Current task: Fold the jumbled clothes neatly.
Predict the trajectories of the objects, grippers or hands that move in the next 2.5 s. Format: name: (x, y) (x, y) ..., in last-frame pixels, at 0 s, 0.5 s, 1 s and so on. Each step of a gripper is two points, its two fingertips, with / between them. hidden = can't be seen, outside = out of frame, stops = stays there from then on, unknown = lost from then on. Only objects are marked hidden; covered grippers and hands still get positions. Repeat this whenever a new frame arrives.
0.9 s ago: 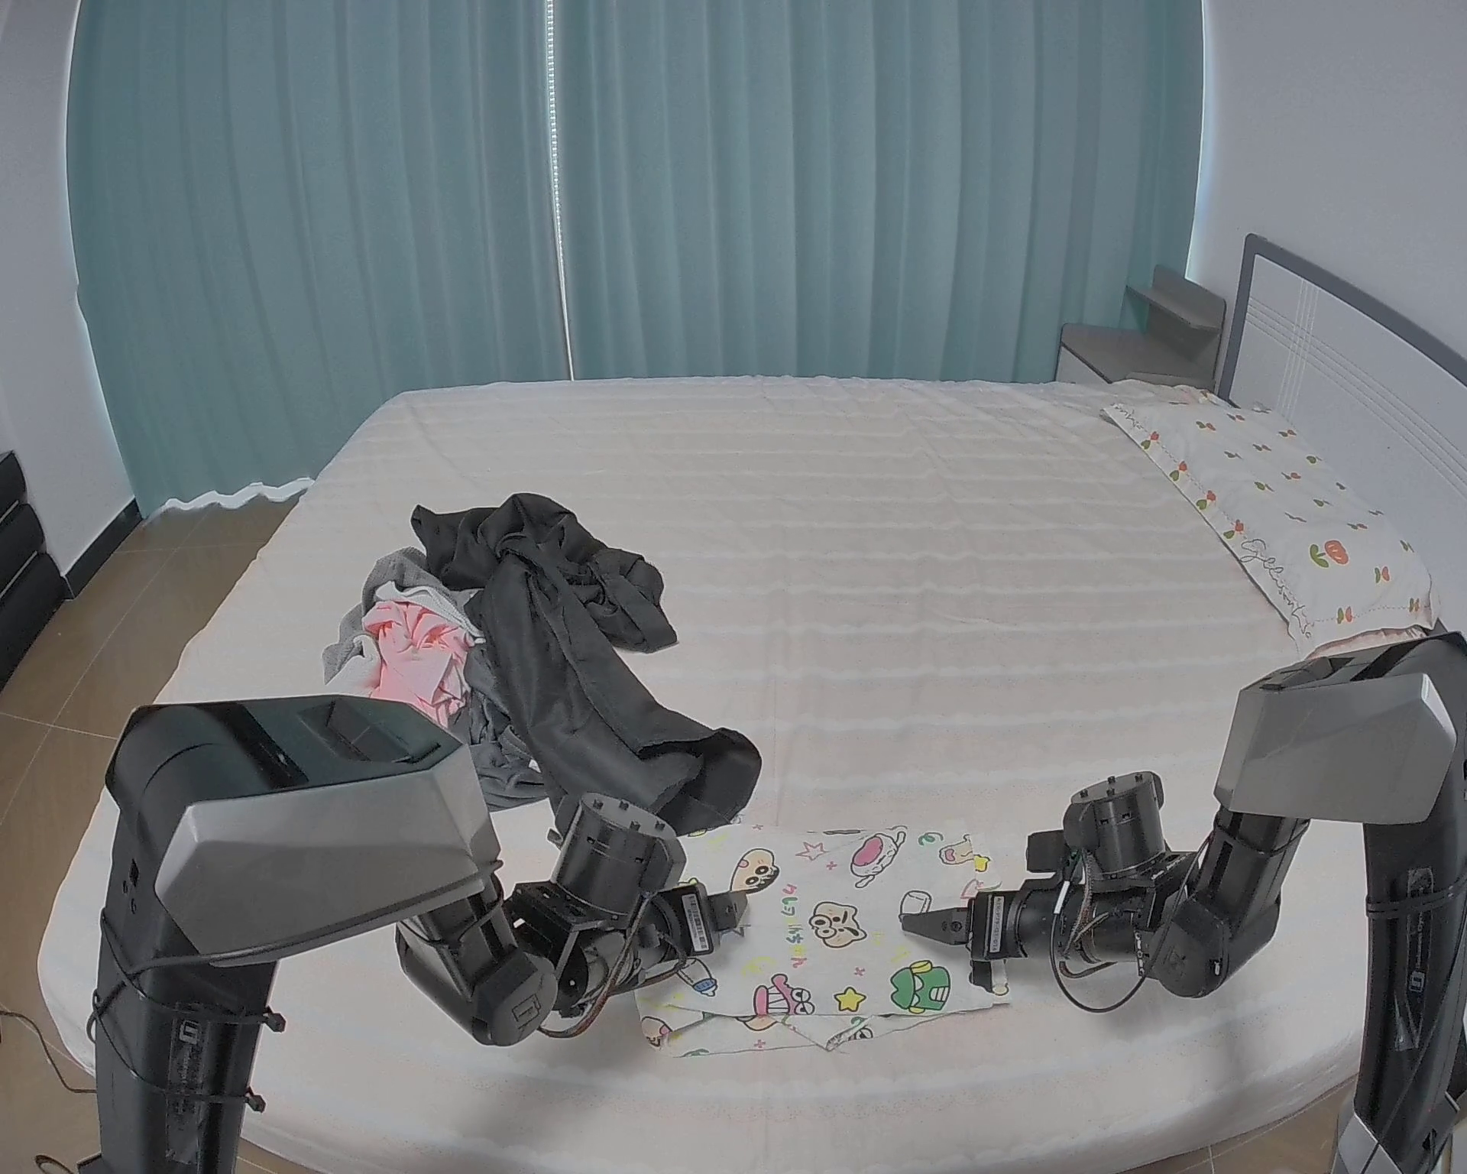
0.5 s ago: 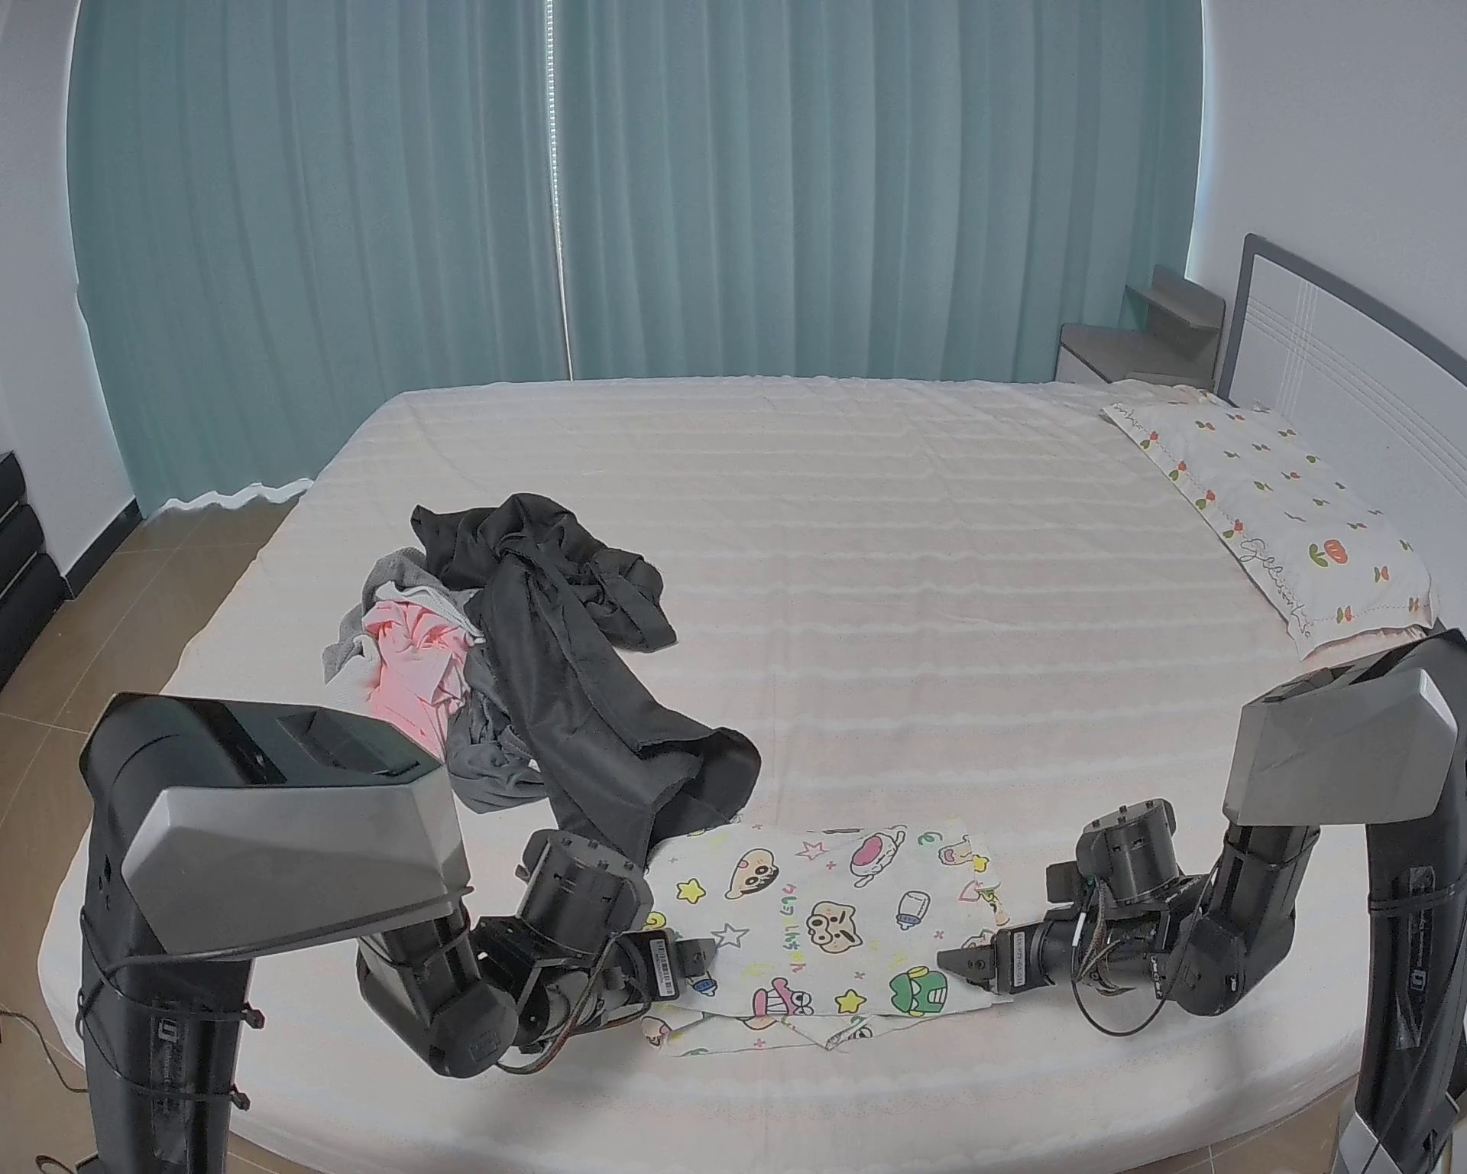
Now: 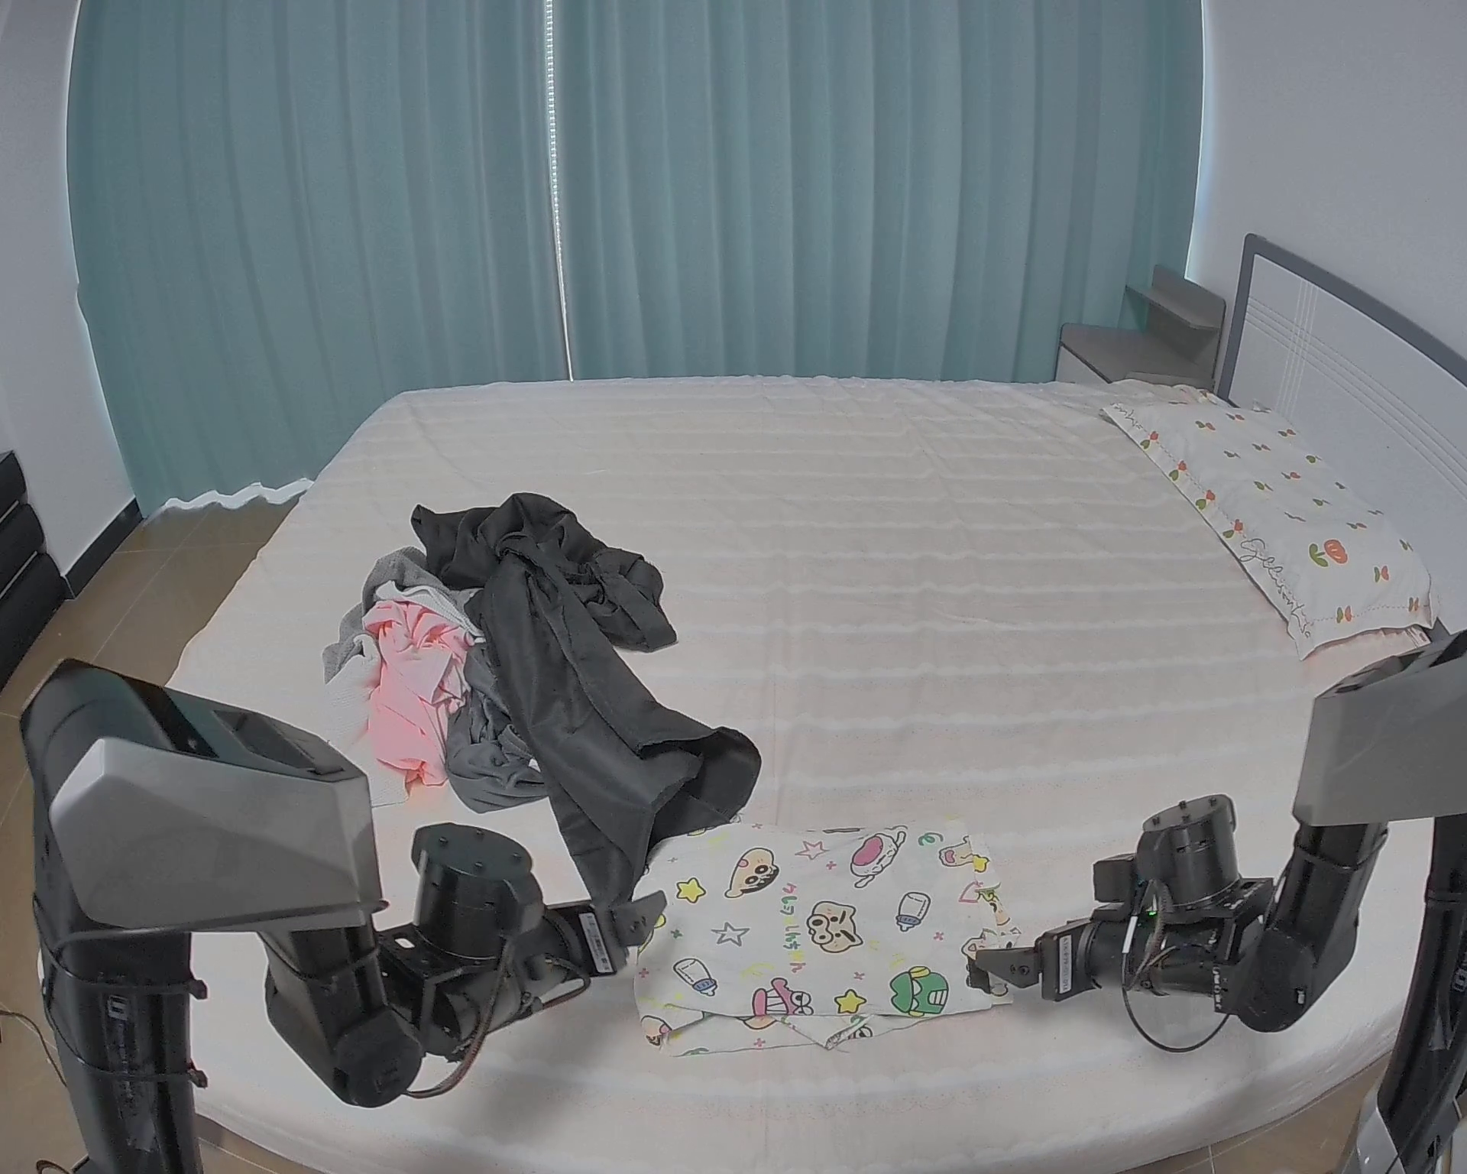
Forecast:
robot's left gripper: (542, 903)/(646, 887) (387, 755)/(503, 736) (179, 754)/(283, 744) outside/(64, 820) outside/(26, 915) outside
robot's right gripper: (988, 945)/(1076, 918) (1140, 813)/(1218, 807) (1274, 900)/(1338, 871) (1325, 1023)/(1410, 941) (1364, 994)/(1457, 919) (1372, 986)/(1458, 931)

